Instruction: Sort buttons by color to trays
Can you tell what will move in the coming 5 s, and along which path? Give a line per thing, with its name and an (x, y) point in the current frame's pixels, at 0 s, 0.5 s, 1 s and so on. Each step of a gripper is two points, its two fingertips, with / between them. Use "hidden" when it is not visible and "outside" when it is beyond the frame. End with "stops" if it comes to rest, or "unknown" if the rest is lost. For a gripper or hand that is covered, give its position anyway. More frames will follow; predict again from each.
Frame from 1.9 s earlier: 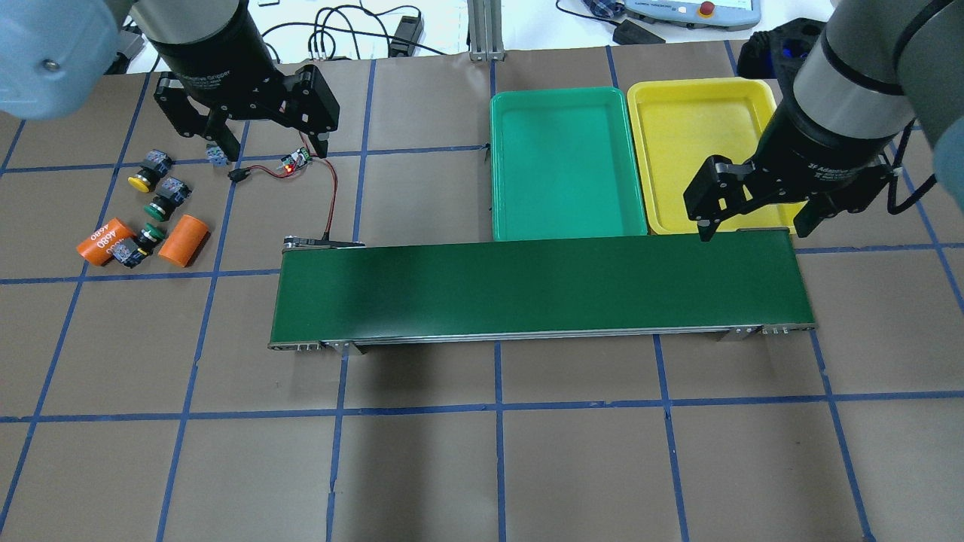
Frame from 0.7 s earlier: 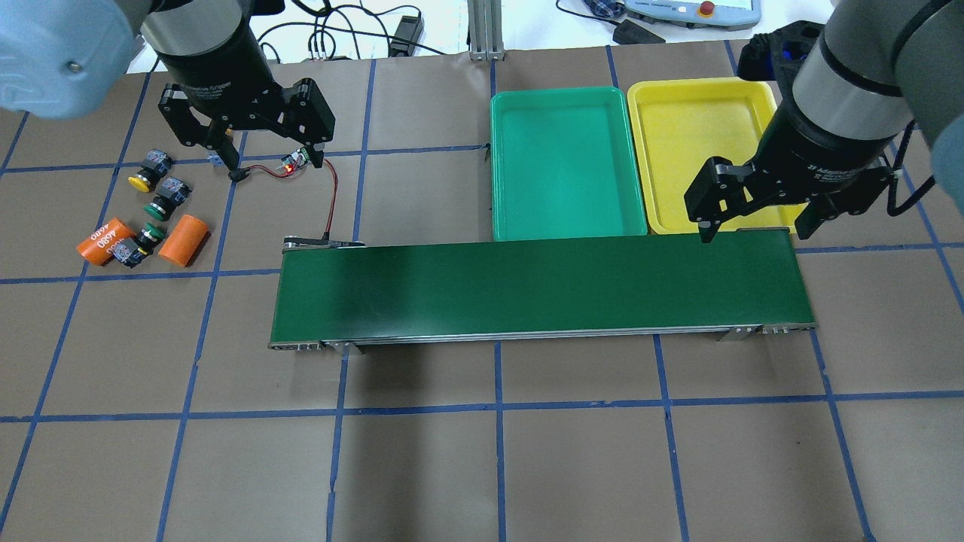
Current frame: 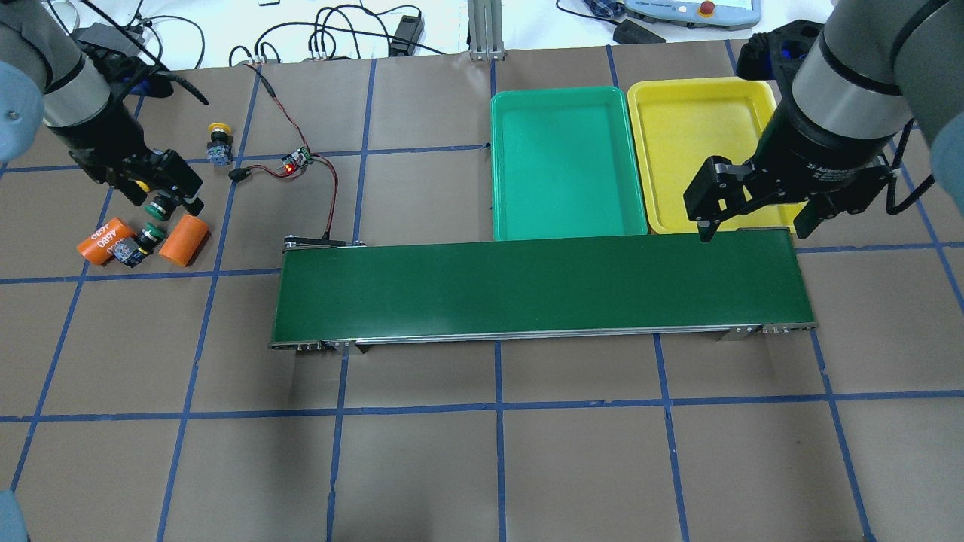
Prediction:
plain orange cylinder: (184, 239) (184, 239) (184, 239) (190, 244) (223, 241) (302, 256) (316, 273) (332, 280) (342, 280) (354, 281) (369, 283)
robot's left gripper: (145, 203)/(197, 212) (147, 223)/(191, 236) (166, 222)/(204, 239) (188, 235)/(214, 247) (225, 232)/(246, 239) (314, 251)/(324, 272) (332, 274)/(336, 299) (330, 250)/(335, 294) (272, 222)/(284, 270) (195, 184)/(221, 214) (188, 178)/(228, 185)

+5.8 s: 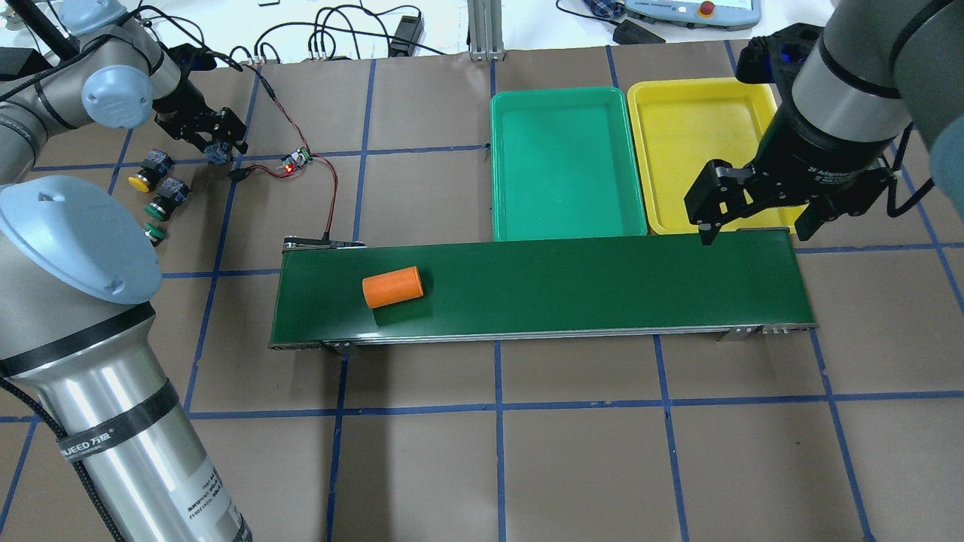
plain orange cylinder: (392, 286) (405, 288) (417, 287) (430, 286) (439, 286) (450, 285) (461, 285) (474, 284) (488, 283) (501, 283) (514, 282)
yellow push button: (220, 143) (228, 140) (247, 148) (275, 208) (295, 254) (316, 266) (337, 273) (354, 275) (368, 274) (381, 274) (393, 274)
robot's left gripper: (207, 150)/(244, 150) (221, 150)/(238, 150) (235, 148)/(254, 149) (264, 219)/(287, 219) (296, 271)/(321, 268) (309, 287)/(339, 283) (271, 252)/(328, 247) (167, 207)/(217, 213) (134, 185)/(176, 200) (149, 177)/(186, 193) (169, 198)/(196, 209)

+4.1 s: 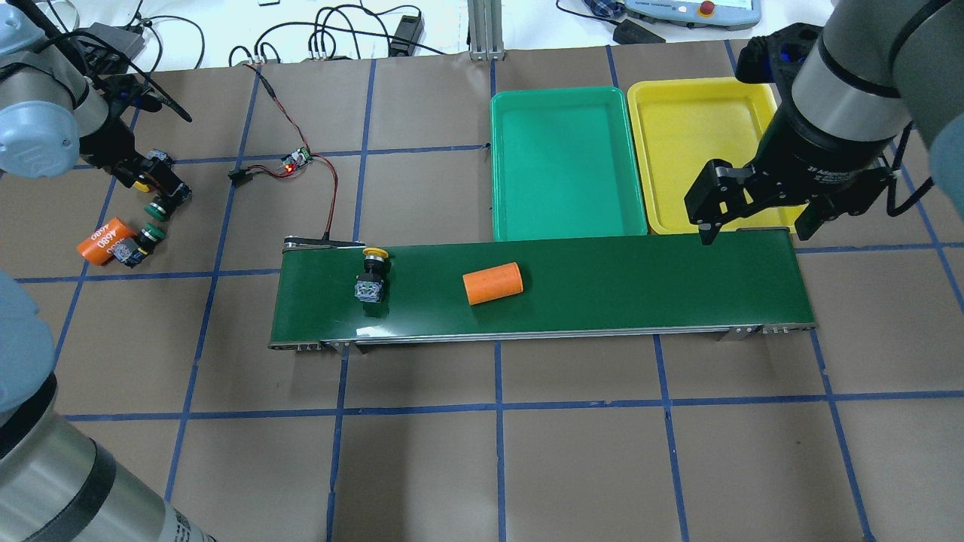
plain orange cylinder: (493, 283) (505, 282) (518, 282) (531, 281) (546, 281) (562, 280) (577, 280) (591, 279) (604, 279) (618, 278) (633, 277)
yellow push button: (372, 274) (384, 274) (396, 274) (409, 274) (424, 273) (438, 272) (453, 271) (466, 270) (480, 270) (493, 269) (507, 269)
green push button: (167, 197) (168, 201) (169, 204) (184, 213) (241, 239) (298, 265) (346, 286) (359, 285) (373, 284) (386, 283) (400, 283)
robot's left gripper: (133, 177)/(174, 194) (160, 185)/(194, 199) (172, 202)/(192, 209) (186, 212)/(202, 216) (238, 251)/(260, 251) (312, 276)/(336, 276) (316, 281)/(359, 278) (246, 247)/(299, 249) (129, 213)/(168, 228) (86, 222)/(113, 244) (94, 237)/(116, 256)
robot's right gripper: (707, 237)/(795, 233) (708, 239)/(797, 235) (708, 237)/(796, 234) (708, 237)/(797, 233) (708, 236)/(797, 233) (708, 237)/(797, 232) (708, 237)/(797, 232) (709, 236)/(797, 232) (709, 218)/(794, 215) (695, 222)/(775, 219) (688, 208)/(765, 206)

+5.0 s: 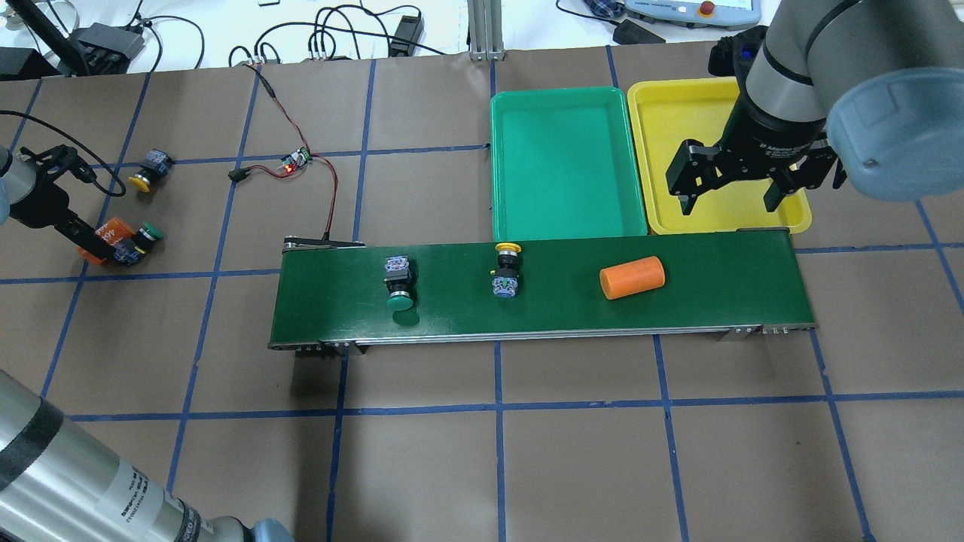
plain orange cylinder: (633, 277) (645, 277) (659, 275) (674, 275) (690, 275) (704, 274) (717, 273) (730, 273) (741, 273) (750, 271) (770, 270)
yellow push button: (506, 269) (519, 269) (533, 269) (548, 268) (561, 268) (574, 268) (585, 268) (596, 264) (628, 225) (687, 174) (743, 162)
green push button: (399, 283) (412, 283) (426, 283) (439, 282) (454, 281) (467, 280) (480, 280) (493, 280) (503, 280) (513, 278) (531, 277)
orange cylinder with white print: (105, 241) (103, 234) (115, 219) (209, 234) (291, 255) (326, 274) (351, 290) (372, 301) (378, 295) (387, 287) (406, 286)
robot's left gripper: (93, 236)/(116, 256) (93, 242)/(106, 256) (107, 225)/(124, 233) (197, 238)/(227, 238) (279, 263)/(311, 266) (312, 275)/(325, 298) (335, 276)/(341, 305) (292, 236)/(307, 283) (132, 209)/(155, 239) (96, 223)/(131, 239) (107, 238)/(143, 252)
robot's right gripper: (688, 208)/(765, 206) (683, 212)/(759, 211) (666, 227)/(739, 230) (604, 241)/(671, 249) (569, 263)/(630, 270) (560, 275)/(620, 282) (562, 283)/(615, 289) (581, 284)/(607, 287) (633, 219)/(660, 221) (711, 160)/(736, 160) (738, 167)/(763, 166)

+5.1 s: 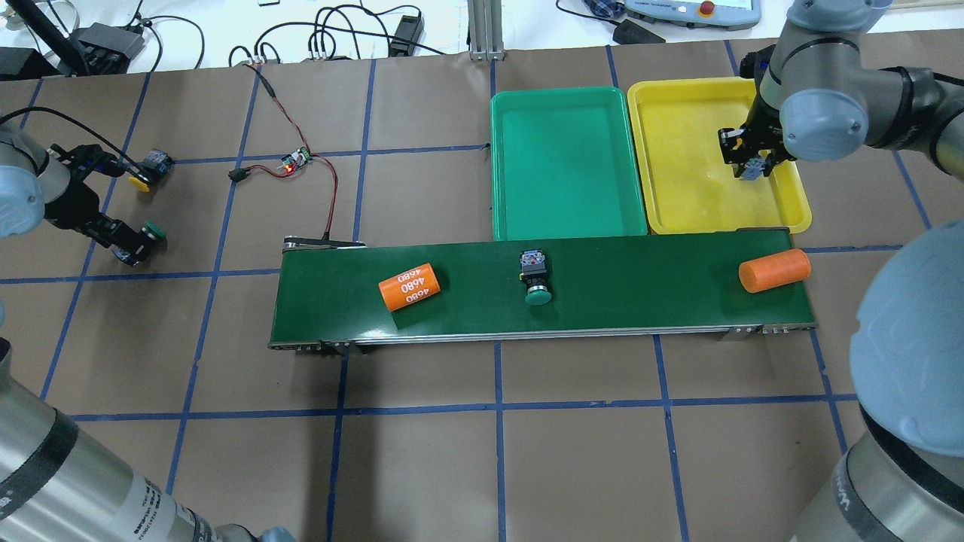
plain orange cylinder: (774, 269) (789, 269) (803, 270) (830, 275) (851, 266) (862, 274) (869, 280) stops
yellow push button: (756, 160) (740, 193) (740, 193) (740, 193) hidden hidden hidden hidden hidden (740, 193) (740, 193)
green push button: (535, 277) (549, 277) (562, 277) (571, 276) (588, 275) (602, 275) (613, 268) (613, 236) (608, 192) (604, 172) (601, 175)
orange cylinder with white print: (410, 286) (423, 286) (436, 286) (445, 286) (462, 285) (476, 285) (489, 284) (502, 283) (515, 282) (529, 281) (543, 281)
green push button: (139, 245) (148, 243) (205, 242) (269, 258) (350, 283) (375, 288) (390, 288) (403, 287) (416, 286) (430, 286) (443, 285)
yellow push button: (149, 170) (149, 170) hidden hidden (149, 170) hidden (149, 170) (149, 170) (149, 170) (152, 172) (167, 185)
robot's left gripper: (109, 243)/(144, 256) (127, 254)/(144, 260) (191, 260)/(212, 262) (293, 282)/(319, 278) (341, 301)/(367, 295) (313, 282)/(367, 269) (187, 181)/(244, 174) (134, 148)/(181, 148) (113, 157)/(155, 167) (125, 161)/(161, 176) (144, 169)/(165, 179)
robot's right gripper: (740, 170)/(766, 169) (729, 166)/(786, 165) (693, 174)/(758, 171) (620, 227)/(684, 224) (584, 251)/(643, 248) (579, 266)/(636, 262) (597, 270)/(622, 268) (608, 220)/(633, 219) (599, 163)/(623, 163) (589, 162)/(623, 162) (604, 159)/(662, 158)

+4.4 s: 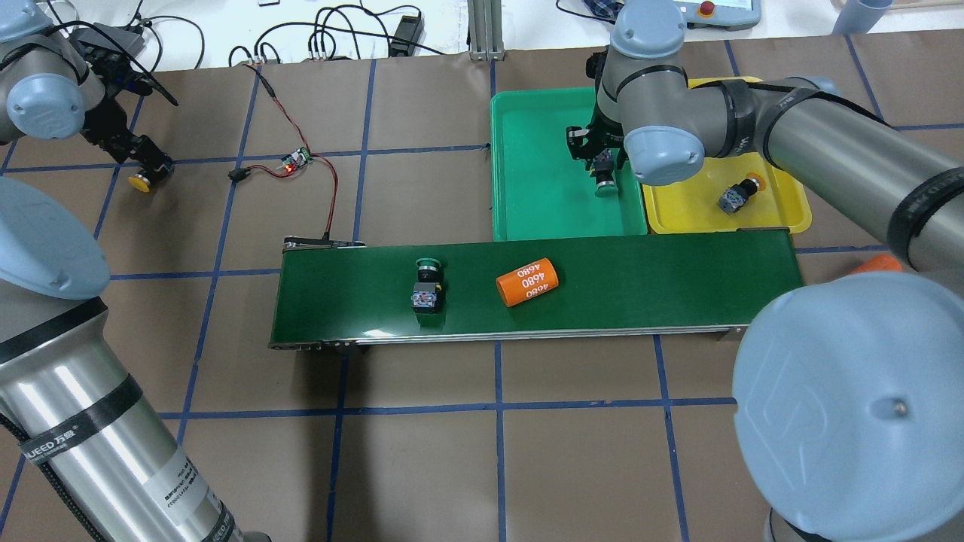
orange cylinder with white print: (527, 282) (541, 281) (554, 280) (569, 280) (581, 280) (593, 279) (610, 279) (620, 278) (635, 278) (650, 277) (664, 277)
green push button: (428, 286) (441, 286) (454, 285) (468, 285) (480, 283) (492, 283) (508, 282) (519, 281) (534, 281) (548, 280) (561, 275)
yellow push button: (149, 170) (165, 183) (181, 195) (215, 220) (269, 266) (324, 270) (347, 286) (357, 286) (370, 285) (384, 285) (398, 284)
robot's left gripper: (124, 161)/(161, 175) (140, 166)/(165, 179) (162, 179)/(176, 183) (211, 225)/(229, 223) (272, 272)/(294, 268) (322, 276)/(345, 274) (302, 256)/(351, 250) (263, 204)/(328, 198) (264, 187)/(336, 187) (265, 187)/(338, 181) (233, 187)/(308, 183)
robot's right gripper: (592, 163)/(619, 162) (596, 158)/(652, 157) (643, 181)/(712, 181) (647, 194)/(718, 194) (645, 197)/(715, 197) (645, 197)/(714, 197) (645, 206)/(715, 206) (643, 221)/(712, 221) (617, 230)/(683, 231) (584, 241)/(645, 248) (547, 257)/(606, 264)

